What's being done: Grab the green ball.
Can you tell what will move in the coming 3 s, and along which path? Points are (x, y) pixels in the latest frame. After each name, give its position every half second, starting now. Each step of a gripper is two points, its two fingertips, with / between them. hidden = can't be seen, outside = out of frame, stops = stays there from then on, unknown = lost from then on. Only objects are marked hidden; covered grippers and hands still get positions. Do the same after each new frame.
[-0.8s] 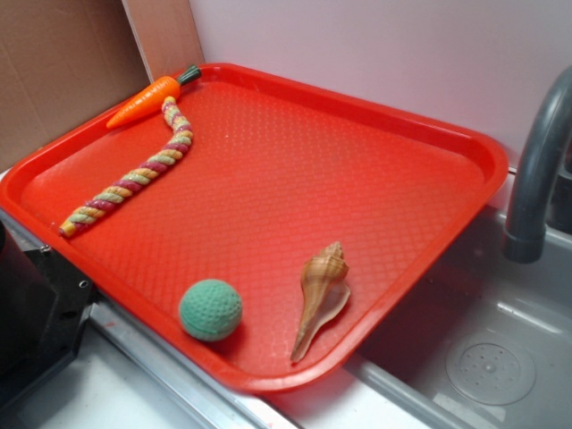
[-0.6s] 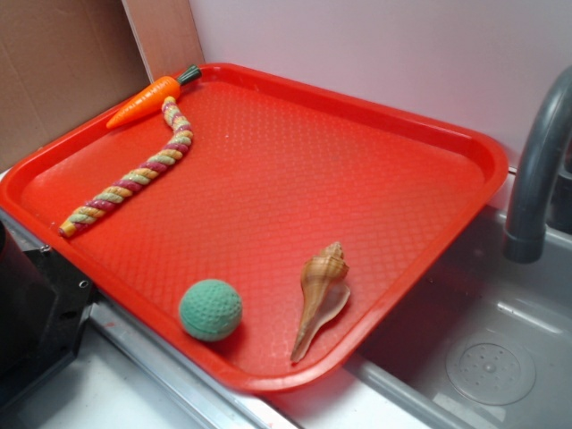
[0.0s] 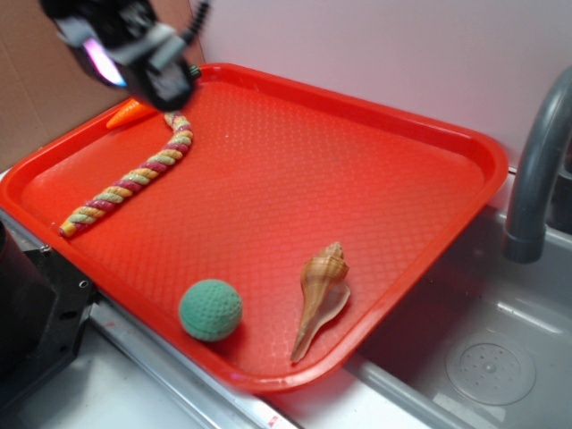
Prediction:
green ball: (210, 310) (210, 310) (210, 310) (210, 310) (206, 309) (201, 302) (205, 227)
robot's right gripper: (136, 82)/(182, 99) (179, 116)/(220, 131) (209, 202)/(252, 239) (199, 261)/(234, 313) (210, 294)/(240, 346) (197, 307)/(216, 339) (200, 246)/(214, 269)

